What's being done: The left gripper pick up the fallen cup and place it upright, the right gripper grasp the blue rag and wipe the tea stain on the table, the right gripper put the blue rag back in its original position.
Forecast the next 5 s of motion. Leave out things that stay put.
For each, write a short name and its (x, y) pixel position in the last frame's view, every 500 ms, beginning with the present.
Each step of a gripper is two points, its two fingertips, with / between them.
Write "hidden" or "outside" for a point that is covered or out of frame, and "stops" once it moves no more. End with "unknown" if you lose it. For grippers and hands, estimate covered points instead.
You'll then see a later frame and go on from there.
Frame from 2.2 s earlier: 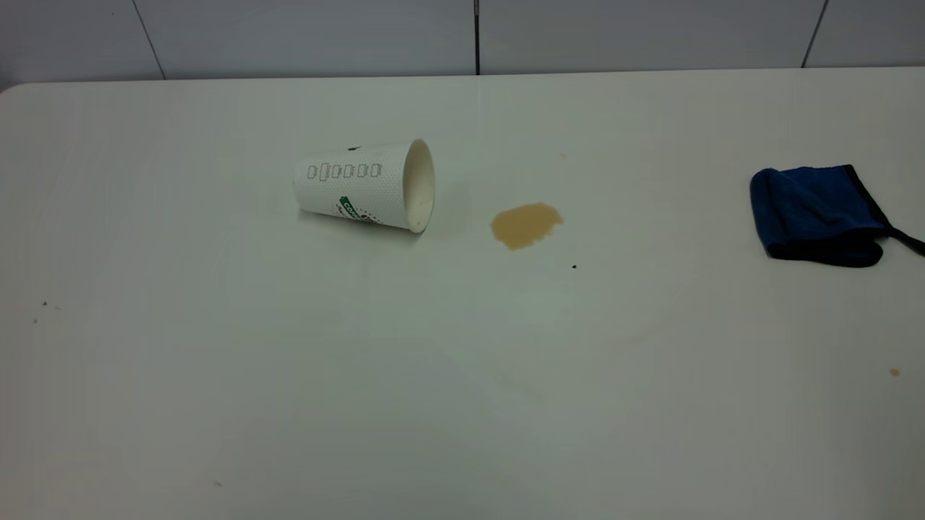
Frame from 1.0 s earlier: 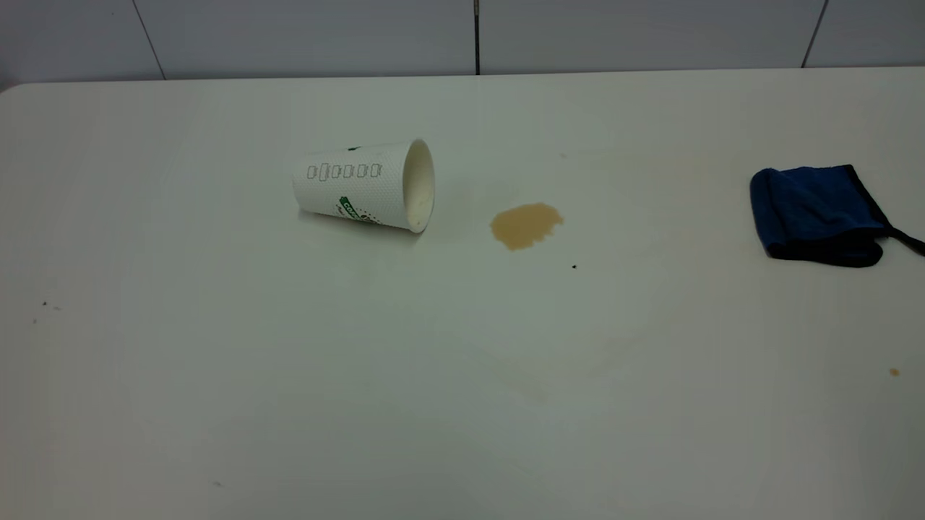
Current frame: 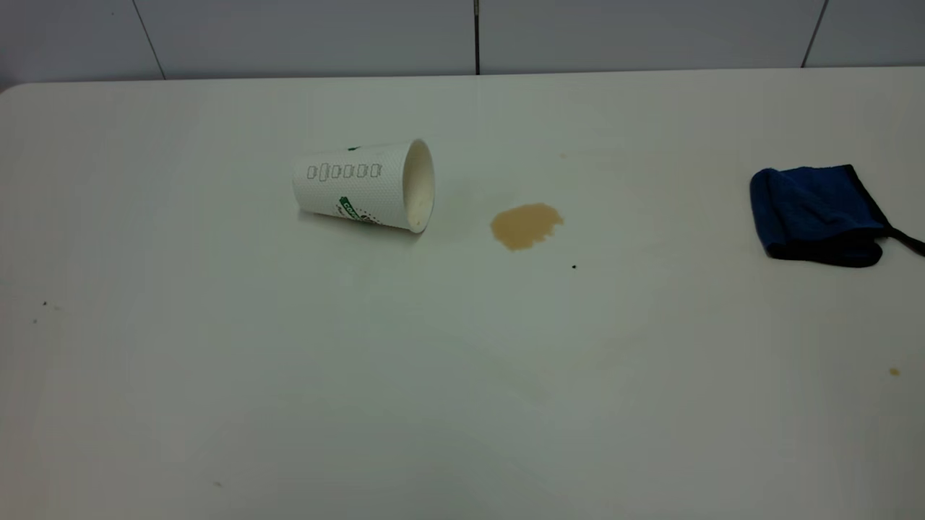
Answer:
white paper coffee cup: (367, 186) (367, 186) (367, 186) (367, 186) (367, 186) (367, 186) (366, 186) (365, 186) (354, 176) (356, 162) (369, 149)
robot's left gripper: outside outside outside (121, 13)/(156, 28) (290, 58)/(315, 78) (349, 98)/(404, 148) (375, 115)/(430, 164) (361, 125)/(411, 165) (368, 142)/(380, 151) (352, 32)/(352, 32) (338, 25)/(339, 25)

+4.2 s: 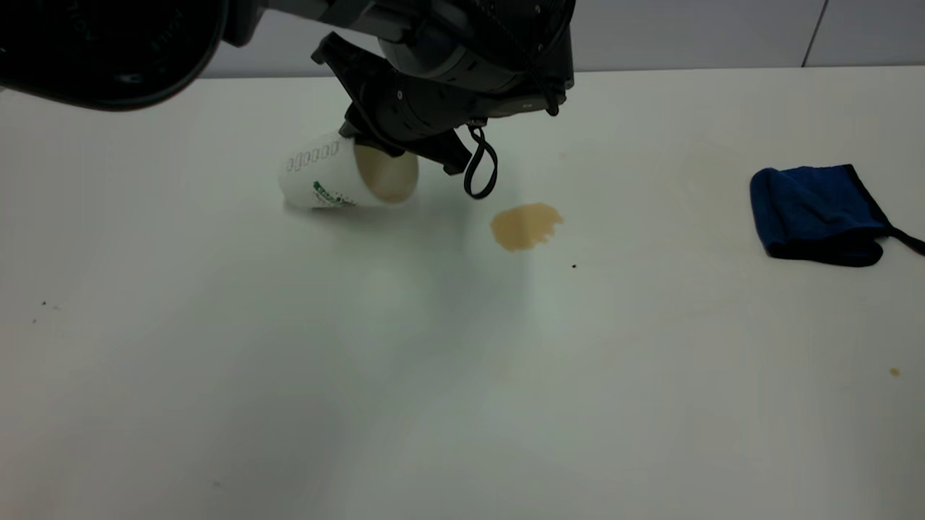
white paper coffee cup: (348, 170) (362, 157) (375, 143) (390, 129) stops
robot's left gripper: (354, 126)/(356, 127) outside (324, 51)/(327, 51) (351, 88)/(357, 88) (348, 84)/(373, 83) (306, 20)/(369, 22) outside outside outside outside outside

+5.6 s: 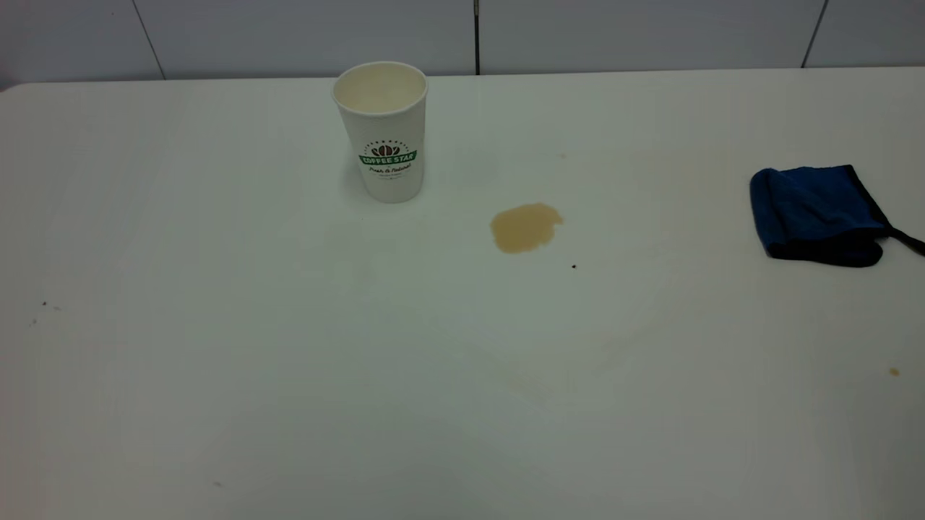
robot's right gripper: outside outside outside outside outside outside (869, 123)/outside (794, 173)/(867, 165) (791, 194)/(856, 198) (801, 221)/(862, 225) (822, 224)/(829, 225)

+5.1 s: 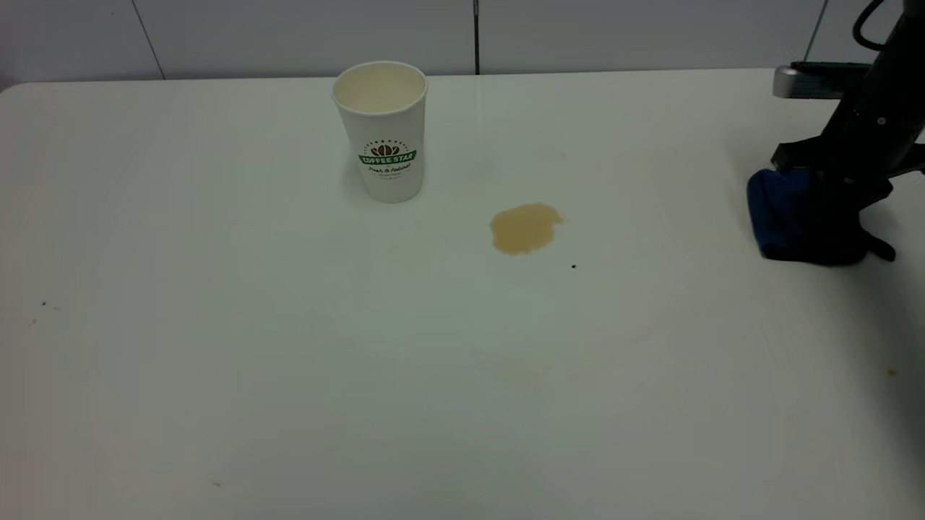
blue rag with black trim: (811, 218) (627, 261) (488, 279) (518, 226) (659, 199) (767, 199) (782, 200) (796, 200) (805, 201) stops
robot's right gripper: (811, 226)/(818, 226) (614, 270)/(621, 268) (473, 290)/(479, 287) (519, 209)/(525, 207) (670, 200)/(677, 199) (804, 200)/(811, 199) (803, 198)/(858, 194) (808, 75)/(881, 71) outside outside outside

